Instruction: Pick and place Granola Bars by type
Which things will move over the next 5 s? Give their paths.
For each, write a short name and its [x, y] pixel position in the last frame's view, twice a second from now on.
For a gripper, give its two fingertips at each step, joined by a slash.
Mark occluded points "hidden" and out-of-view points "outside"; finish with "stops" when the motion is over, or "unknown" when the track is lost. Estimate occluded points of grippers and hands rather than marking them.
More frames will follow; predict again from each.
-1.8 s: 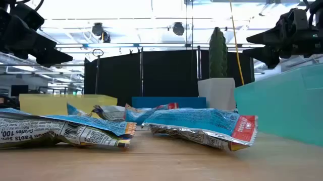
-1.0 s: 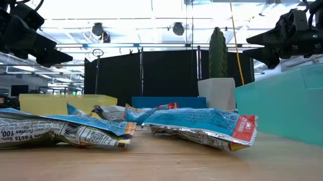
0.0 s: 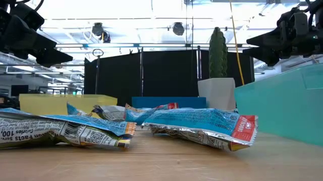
white and purple granola bar: [245, 115] [245, 115] [245, 115] [245, 115] [245, 115] [245, 115] [245, 115] [245, 114] [245, 114] hidden [252, 42]
robot's right gripper: [250, 37]/[245, 46] [242, 8]/[236, 20] outside [227, 14]/[213, 9] [250, 54]/[226, 49] [260, 93]/[233, 85] [253, 104]/[228, 96] [250, 111]/[232, 105] [241, 104]/[239, 103] [249, 86]/[249, 86] [252, 39]/[252, 39]

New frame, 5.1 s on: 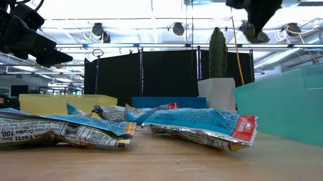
white and purple granola bar: [254, 33] [263, 6] hidden hidden hidden hidden hidden hidden hidden hidden hidden
teal plastic bin: [289, 105] [289, 105] [289, 105] [289, 105] [289, 105] [289, 105] [289, 105] [289, 105] [293, 105] [296, 105] [296, 105]
robot's right gripper: [255, 32]/[255, 32] outside outside outside outside outside outside outside outside outside outside

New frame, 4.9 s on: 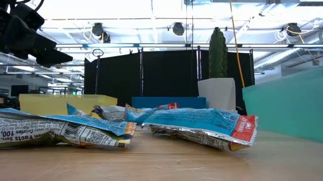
robot's left gripper: [73, 59]/[55, 47] [73, 59]/[56, 47] [73, 59]/[55, 47] [73, 59]/[56, 47] [73, 59]/[55, 47] [73, 59]/[56, 47] [73, 52]/[53, 35] [80, 24]/[68, 7] [95, 9]/outside [105, 54]/[109, 49] [110, 87]/[113, 88]

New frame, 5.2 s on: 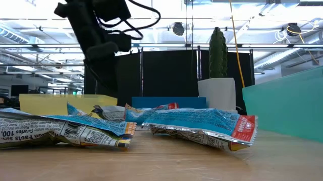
white and purple granola bar: [117, 114] [117, 114] [117, 114] [117, 114] [117, 114] [117, 114] [109, 72] hidden hidden hidden hidden
robot's left gripper: [115, 94]/[119, 94] [114, 114]/[117, 121] [114, 118]/[118, 123] [114, 120]/[116, 123] [113, 121]/[114, 122] [109, 122]/[109, 122] [101, 87]/[101, 87] [108, 22]/[108, 22] outside outside outside

